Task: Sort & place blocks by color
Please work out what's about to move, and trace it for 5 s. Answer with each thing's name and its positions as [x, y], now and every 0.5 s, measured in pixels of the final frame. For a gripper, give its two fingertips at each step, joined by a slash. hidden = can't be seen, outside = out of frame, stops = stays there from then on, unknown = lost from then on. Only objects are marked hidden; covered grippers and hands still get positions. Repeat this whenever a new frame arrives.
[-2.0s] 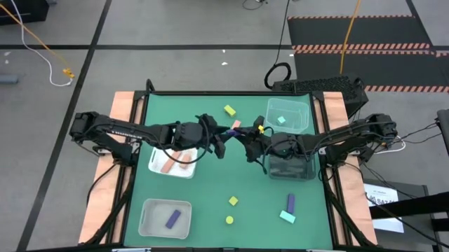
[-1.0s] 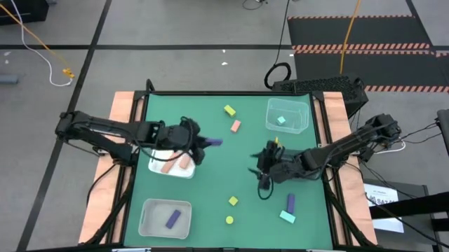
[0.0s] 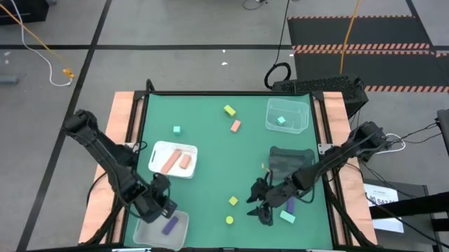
purple block: [168, 209] [176, 215] [179, 217] stops
light gray plastic bin: [161, 228] [160, 230] [161, 226] [163, 220] [164, 214] stops
yellow cylinder: [229, 220] [229, 220] [229, 220] [229, 220] [229, 220] [229, 220] [229, 220] [229, 220] [232, 210] [238, 184] [244, 160]
robot's left gripper: [168, 204]/[170, 206] [174, 199]/[176, 201] [163, 224]/[165, 226] [166, 210]/[168, 211] [172, 215]/[176, 219] [171, 208]/[177, 213] [174, 205]/[179, 211] [174, 204]/[179, 211] [174, 204]/[180, 210] [191, 189]/[195, 197] [213, 165]/[216, 176]
robot's right gripper: [247, 214]/[246, 203] [242, 216]/[241, 205] [242, 216]/[241, 205] [242, 216]/[241, 205] [242, 217]/[240, 205] [237, 218]/[234, 205] [232, 225]/[229, 213] [226, 229]/[223, 217] [225, 223]/[223, 217] [233, 188]/[233, 181] [239, 170]/[240, 165]

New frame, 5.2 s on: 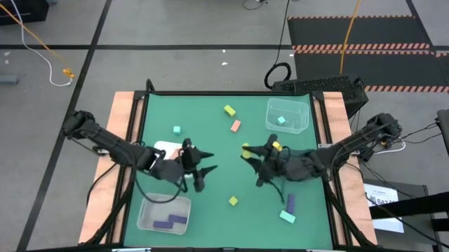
purple block: [290, 204] [290, 204] [290, 204] [290, 204] [290, 204] [290, 204] [292, 205] [293, 206] [271, 189] [252, 168] [245, 159]
yellow cylinder: [246, 150] hidden hidden [281, 172] [282, 175] [282, 175] [282, 177] [282, 180] hidden [282, 178] [282, 178]
robot's left gripper: [215, 154]/[218, 165] [215, 139]/[220, 148] [217, 136]/[223, 144] [218, 136]/[224, 144] [216, 137]/[222, 145] [213, 137]/[218, 146] [210, 139]/[215, 148] [210, 144]/[214, 153] [210, 147]/[214, 156] [217, 149]/[221, 158] [231, 145]/[233, 157]
robot's right gripper: [242, 155]/[244, 149] [268, 154]/[270, 149] [279, 167]/[283, 161] [282, 179]/[290, 171] [286, 193]/[294, 189] [286, 202]/[295, 201] [286, 202]/[294, 200] [289, 202]/[292, 201] [269, 188]/[271, 187] [249, 169]/[250, 165] [244, 159]/[245, 155]

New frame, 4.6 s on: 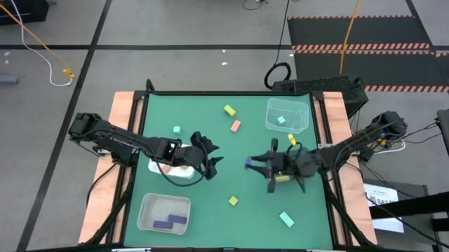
purple block: [248, 163] [244, 157] [243, 159] [237, 159] [232, 157] [232, 155] [225, 164] [201, 193] [175, 208] stops
robot's left gripper: [220, 148]/[224, 157] [233, 150]/[234, 162] [236, 154]/[236, 167] [237, 154]/[237, 167] [237, 153]/[237, 160] [237, 153]/[237, 160] [235, 158]/[235, 164] [196, 204]/[197, 208] [170, 214]/[172, 218] [165, 208]/[170, 214] [206, 194]/[208, 201]
robot's right gripper: [247, 164]/[248, 159] [244, 159]/[244, 154] [244, 160]/[243, 155] [239, 160]/[238, 155] [234, 160]/[233, 155] [239, 156]/[240, 143] [253, 161]/[254, 150] [250, 160]/[251, 149] [249, 149]/[250, 138] stops

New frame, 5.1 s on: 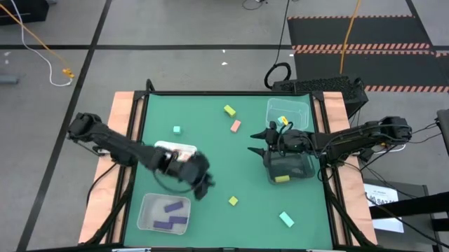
robot's left gripper: [213, 179]/[215, 185] [229, 137]/[232, 143] [235, 128]/[241, 136] [233, 123]/[241, 130] [231, 123]/[239, 129] [233, 127]/[237, 130] [243, 122]/[247, 127] [242, 121]/[244, 128] [237, 135]/[239, 141] [182, 152]/[186, 156] [169, 153]/[174, 156]
robot's right gripper: [247, 147]/[250, 137] [250, 147]/[253, 137] [252, 142]/[255, 132] [253, 140]/[257, 130] [253, 139]/[257, 130] [253, 139]/[257, 130] [253, 139]/[258, 130] [253, 139]/[257, 130] [253, 139]/[257, 129] [247, 141]/[250, 132] [240, 156]/[241, 145]

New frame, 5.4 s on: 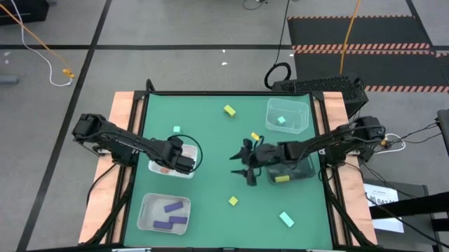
yellow cube: [233, 201] [233, 201] hidden hidden hidden [232, 160] [239, 150] [256, 150] [277, 159] [282, 161] [282, 162]
robot's left gripper: [165, 151]/[174, 157] [165, 151]/[174, 158] [166, 155]/[173, 161] [168, 158]/[175, 165] [168, 158]/[176, 165] [185, 155]/[192, 161] [218, 157]/[223, 166] [222, 148]/[227, 157] [222, 137]/[228, 145] stops
robot's right gripper: [230, 171]/[229, 159] [234, 205]/[228, 194] [231, 207]/[226, 196] [233, 201]/[231, 193] [230, 191]/[229, 185] [229, 158]/[231, 152] [235, 150]/[237, 144] [257, 148]/[260, 142] [278, 163]/[281, 159] [281, 164]/[285, 158] [268, 158]/[273, 149]

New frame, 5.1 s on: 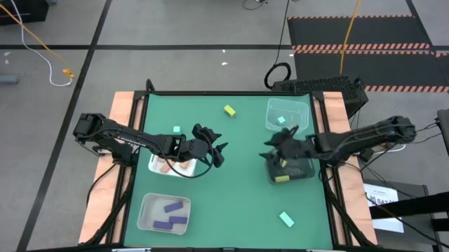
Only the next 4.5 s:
yellow rectangular block: [229, 111] [229, 111] [229, 111] [229, 111] [230, 109] [228, 106] [237, 117] [249, 141] [252, 161] [263, 168]
robot's right gripper: [260, 154]/[265, 144] [241, 127]/[246, 119] [230, 116]/[236, 110] [227, 113]/[233, 107] [227, 112]/[233, 107] [227, 109]/[230, 106] [235, 115]/[237, 110] [255, 150]/[253, 145] [251, 166]/[249, 162] [263, 175]/[263, 172]

